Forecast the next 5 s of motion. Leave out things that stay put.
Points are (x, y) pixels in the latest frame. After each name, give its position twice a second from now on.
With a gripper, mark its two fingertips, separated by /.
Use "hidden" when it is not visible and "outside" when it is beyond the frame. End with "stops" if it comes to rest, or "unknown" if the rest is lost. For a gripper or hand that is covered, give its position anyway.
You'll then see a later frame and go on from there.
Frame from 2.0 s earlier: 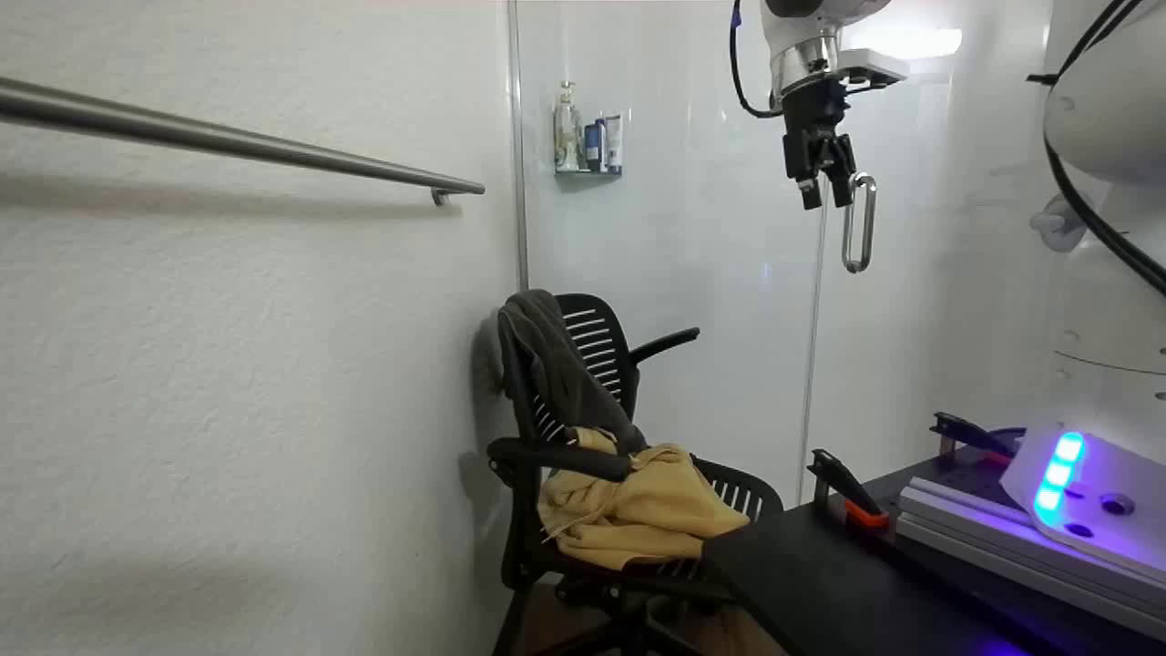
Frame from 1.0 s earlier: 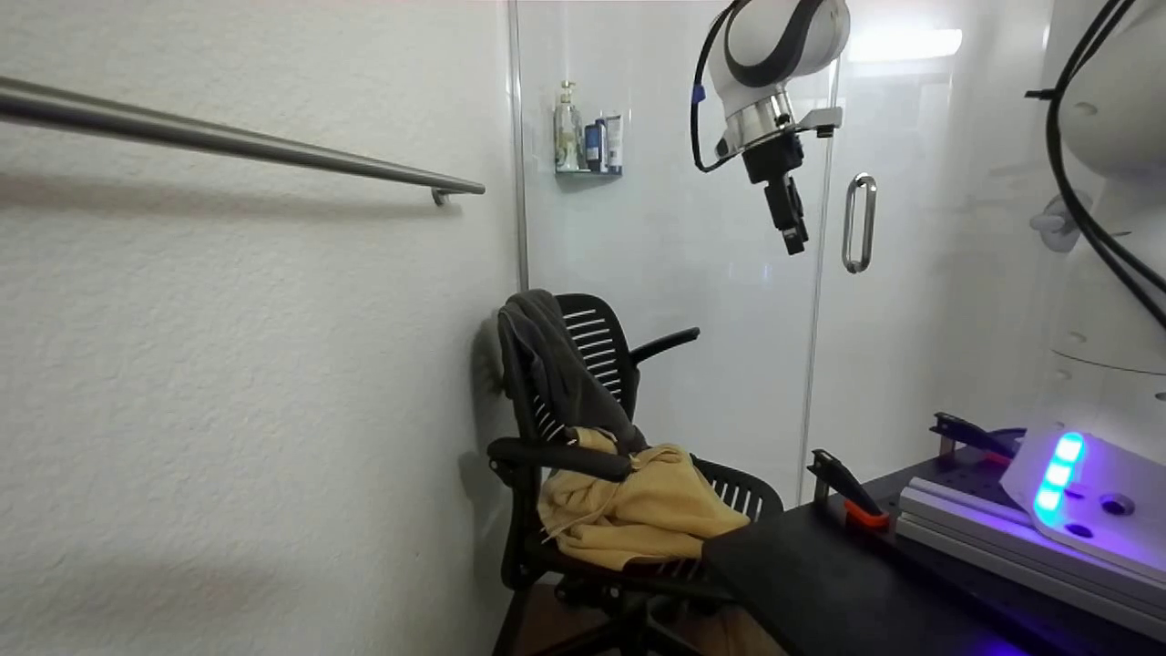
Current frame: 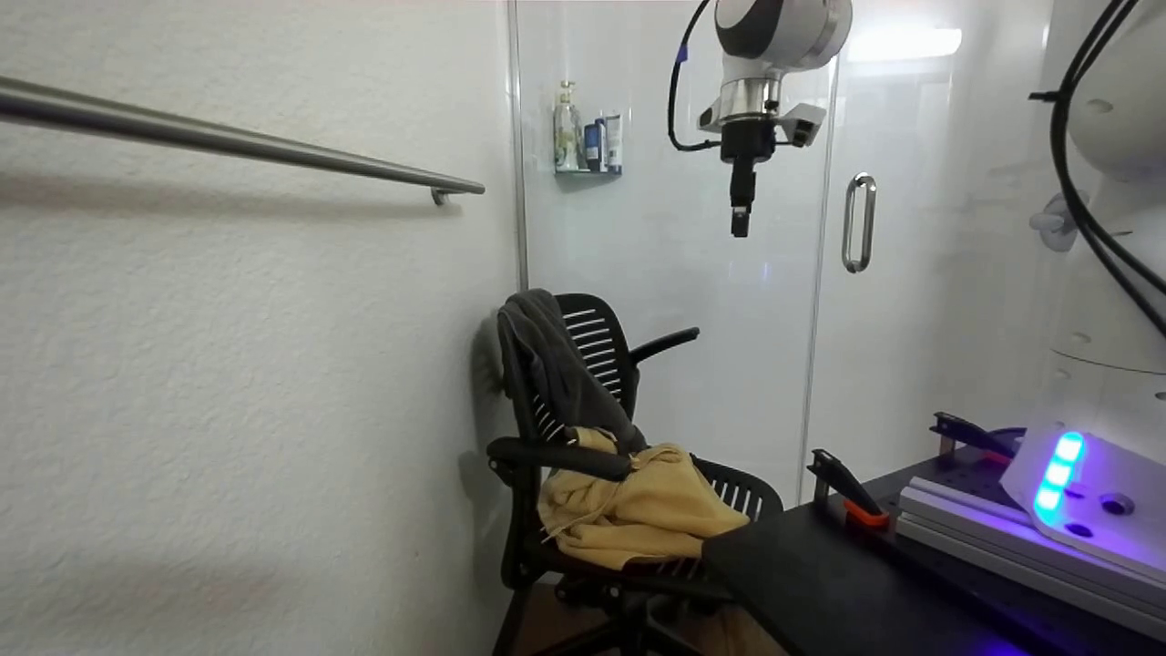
gripper: (740, 236)/(740, 234) (701, 252)/(708, 241) (695, 257)/(704, 244) (685, 271)/(705, 260) (645, 296)/(655, 286) (628, 312)/(622, 306) (607, 317)/(600, 312) (592, 338)/(586, 337) (579, 339)/(573, 348) (569, 335)/(562, 341) (569, 339)/(561, 343)

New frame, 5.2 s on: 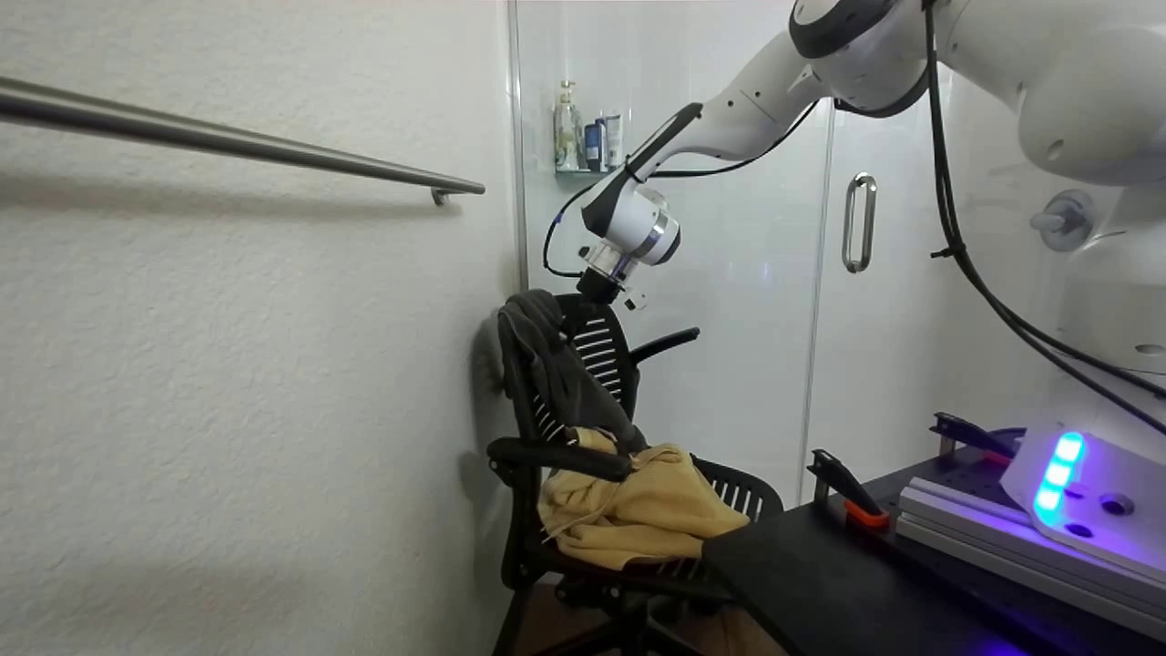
dark grey towel: (557, 368) (556, 359) (554, 350) (556, 327) (574, 259) (590, 280) (589, 331) (589, 380) (596, 392) (602, 392) (619, 402)
gripper: (564, 347)/(558, 351) (558, 355)/(556, 356) (551, 336)/(551, 337) (560, 253)/(560, 253) (577, 175)/(576, 176) (590, 188)/(589, 188) (601, 231)/(600, 230) (601, 311)/(601, 311) (602, 343)/(602, 342) (620, 349)/(619, 348) (633, 328)/(632, 327)

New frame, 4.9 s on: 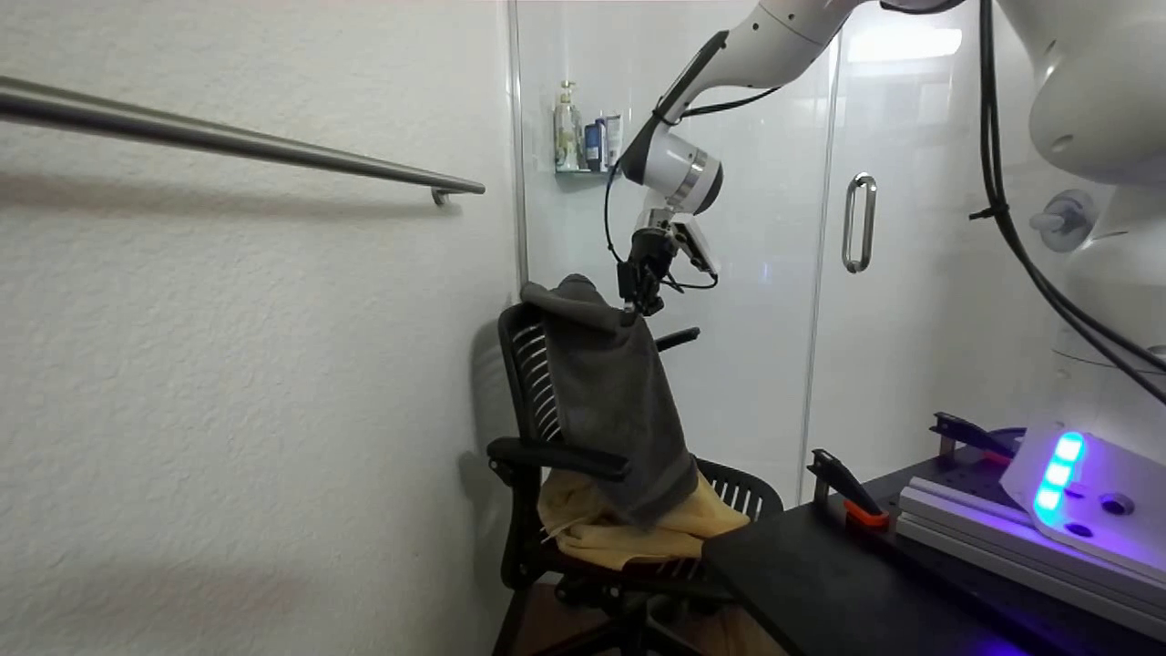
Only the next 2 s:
dark grey towel: (614, 399) (648, 420) (645, 405) (640, 388) (636, 375)
gripper: (631, 331)/(630, 330) (652, 317)/(650, 315) (687, 320)/(685, 319) (656, 305)/(655, 306) (614, 293)/(609, 295)

